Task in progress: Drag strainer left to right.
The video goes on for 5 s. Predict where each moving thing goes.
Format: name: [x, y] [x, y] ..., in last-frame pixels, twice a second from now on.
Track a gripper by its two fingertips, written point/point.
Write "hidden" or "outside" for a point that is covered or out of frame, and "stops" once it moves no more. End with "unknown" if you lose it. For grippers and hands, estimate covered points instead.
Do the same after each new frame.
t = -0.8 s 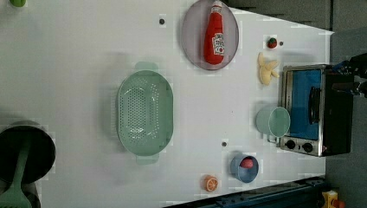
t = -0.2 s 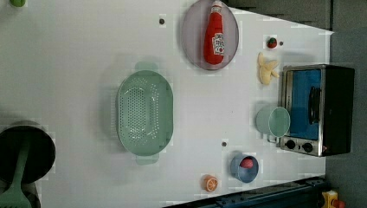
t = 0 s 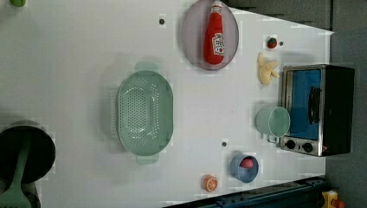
green oval strainer: [146, 113] [146, 113] [146, 113] [147, 114] [153, 115] [168, 113] [192, 111] [217, 106] [230, 107] [242, 108] [247, 109]
black robot gripper: outside [231, 109]/[251, 136] [178, 112]/[191, 141] [150, 109]/[157, 136] [155, 103]/[159, 128] [170, 101]/[173, 127] [195, 98]/[197, 122] [222, 94]/[221, 119] [235, 95]/[235, 119] [247, 96]/[248, 119] [251, 103]/[255, 126]

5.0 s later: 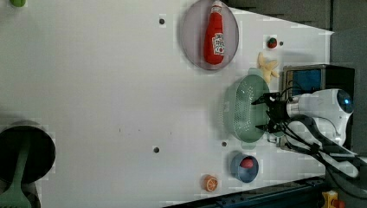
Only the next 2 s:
black robot gripper: [251, 103]/[255, 126] outside outside outside [346, 107]/[365, 126]

